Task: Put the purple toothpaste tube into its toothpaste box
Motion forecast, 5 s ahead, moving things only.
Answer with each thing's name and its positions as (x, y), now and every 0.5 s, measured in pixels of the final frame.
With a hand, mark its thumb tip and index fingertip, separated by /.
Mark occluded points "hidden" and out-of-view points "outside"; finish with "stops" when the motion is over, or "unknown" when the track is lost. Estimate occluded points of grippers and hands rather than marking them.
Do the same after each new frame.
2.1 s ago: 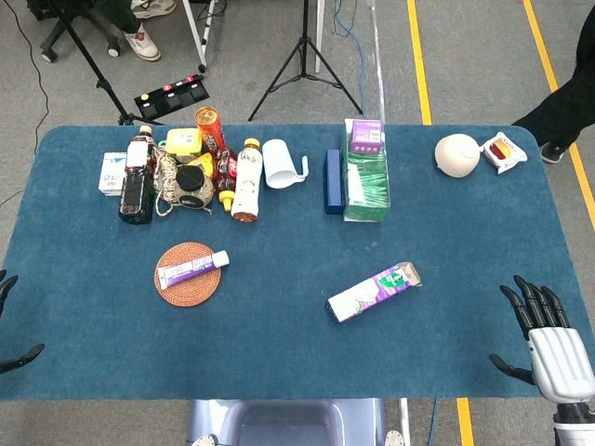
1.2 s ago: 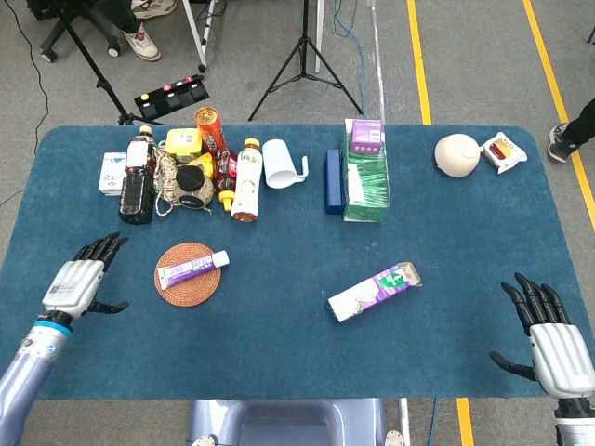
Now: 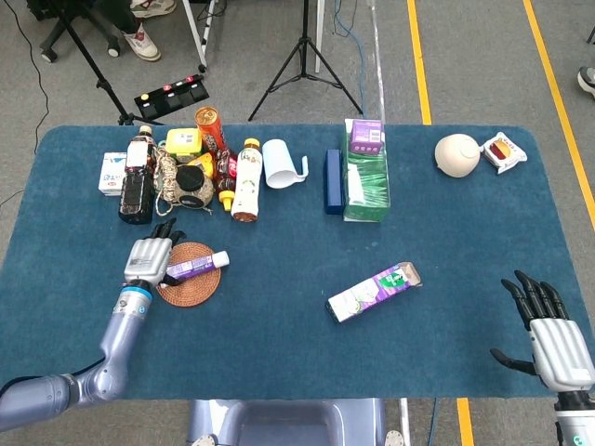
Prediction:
purple toothpaste tube: (193, 269) (195, 266) (195, 265) (193, 262) (181, 253) (157, 238) (130, 225) (119, 220) stops
purple and white toothpaste box: (373, 292) (373, 292) (373, 292) (373, 292) (373, 292) (373, 292) (373, 292) (373, 292) (373, 292) (397, 305) (410, 308)
left robot hand: (179, 282)/(185, 235) (189, 281)/(189, 242) (190, 277)/(192, 250) (188, 272)/(188, 252) (178, 263)/(176, 244) (152, 250)/(149, 229) (126, 237)/(123, 216) (115, 232)/(111, 211) (110, 230)/(105, 210) (112, 230)/(107, 210) (115, 230)/(111, 211)
right robot hand: (491, 349)/(502, 280) (491, 349)/(503, 279) (490, 350)/(501, 279) (488, 351)/(499, 280) (481, 353)/(486, 284) (451, 354)/(439, 289) (385, 353)/(357, 297) (353, 347)/(321, 300) (344, 341)/(314, 298) (369, 341)/(345, 301) (402, 333)/(383, 297)

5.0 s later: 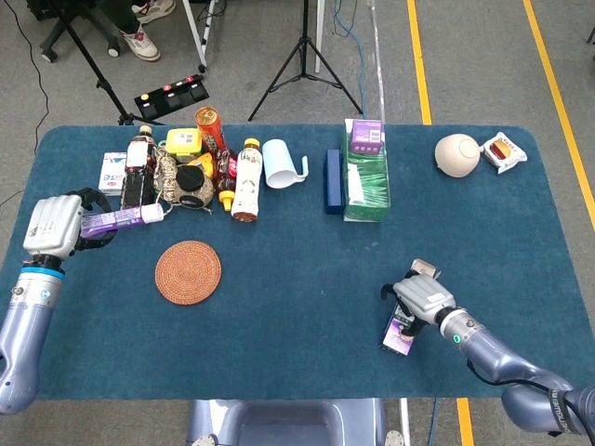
purple and white toothpaste box: (410, 308) (411, 308) (424, 307) (444, 304) (454, 301) (454, 301) (454, 301) (440, 304) (421, 309) (411, 312) (411, 312)
right robot hand: (402, 333)/(383, 297) (389, 343)/(368, 312) (403, 353)/(382, 327) (426, 347)/(407, 323) (428, 333)/(412, 311) (462, 287)/(451, 272) (474, 279)/(466, 268) (456, 286)/(448, 274) (427, 302)/(414, 279) (410, 319)/(388, 276) (418, 334)/(395, 273)

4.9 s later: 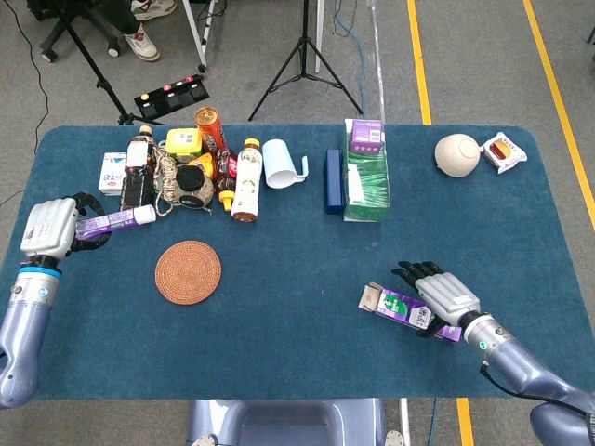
purple toothpaste tube: (111, 221) (112, 221) (114, 222) (113, 222) (109, 221) (114, 224) (149, 240) (187, 251) (214, 259) (233, 265) (242, 266)
purple and white toothpaste box: (411, 312) (411, 312) (412, 313) (410, 311) (402, 299) (386, 289) (358, 278) (331, 271) (326, 265) (321, 268) (317, 272)
left robot hand: (109, 233)/(103, 215) (109, 233)/(103, 215) (112, 234)/(106, 216) (111, 234)/(106, 215) (107, 233)/(101, 214) (111, 235)/(107, 217) (144, 250)/(142, 230) (180, 261)/(182, 239) (208, 269)/(211, 247) (226, 274)/(229, 254) (235, 275)/(239, 255)
right robot hand: (416, 333)/(392, 270) (425, 341)/(403, 282) (431, 334)/(413, 276) (426, 327)/(411, 275) (416, 313)/(409, 282) (400, 303)/(394, 273) (373, 292)/(367, 262) (348, 284)/(341, 255) (342, 280)/(337, 250) (338, 283)/(333, 253) (334, 286)/(329, 257)

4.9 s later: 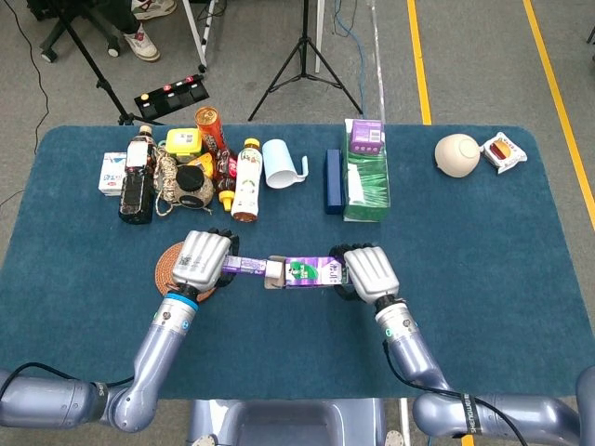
purple toothpaste tube: (241, 266) (248, 267) (256, 264) (269, 267) (280, 268) (288, 266) (314, 253) hidden hidden hidden hidden
purple and white toothpaste box: (318, 271) (315, 273) (317, 270) (314, 269) (309, 271) (314, 264) (322, 250) (334, 248) (334, 273) (331, 288) (331, 290)
left robot hand: (233, 275)/(237, 255) (240, 276)/(244, 256) (245, 274)/(250, 252) (255, 276)/(259, 256) (262, 276)/(268, 251) (260, 269)/(269, 224) (210, 236)/(206, 180) (159, 224)/(153, 166) (142, 232)/(131, 174) (128, 238)/(118, 182) (92, 266)/(68, 205)
right robot hand: (335, 285)/(330, 256) (332, 287)/(327, 257) (333, 285)/(329, 255) (330, 285)/(327, 255) (324, 287)/(323, 256) (328, 282)/(327, 250) (337, 271)/(340, 238) (347, 269)/(350, 235) (350, 288)/(345, 257) (349, 308)/(335, 254) (370, 303)/(360, 242)

